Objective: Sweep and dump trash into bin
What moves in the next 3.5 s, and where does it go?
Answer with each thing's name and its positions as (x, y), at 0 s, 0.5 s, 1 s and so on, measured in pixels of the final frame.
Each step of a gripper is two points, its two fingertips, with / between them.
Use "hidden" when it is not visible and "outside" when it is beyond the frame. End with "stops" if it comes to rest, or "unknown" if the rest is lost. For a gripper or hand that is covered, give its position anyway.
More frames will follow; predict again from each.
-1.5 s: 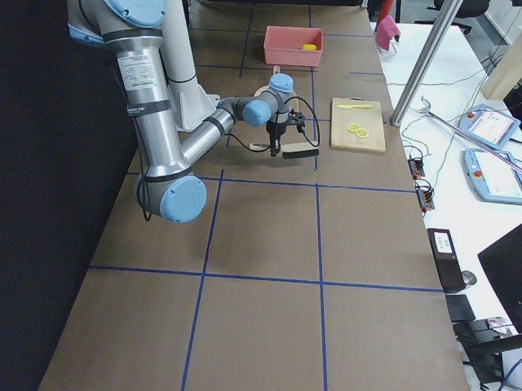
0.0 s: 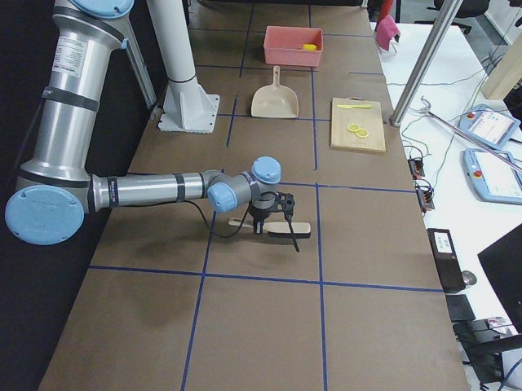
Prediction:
beige hand brush with black bristles: (274, 228) (272, 233) (270, 238) (270, 239) (270, 239) (270, 239) hidden hidden
robot's right gripper: (257, 224)/(257, 230) (255, 236)/(254, 242) (258, 229)/(257, 244) (268, 227)/(270, 251) (274, 236)/(277, 262) (271, 245)/(273, 273) (265, 253)/(265, 281) (265, 252)/(265, 280)

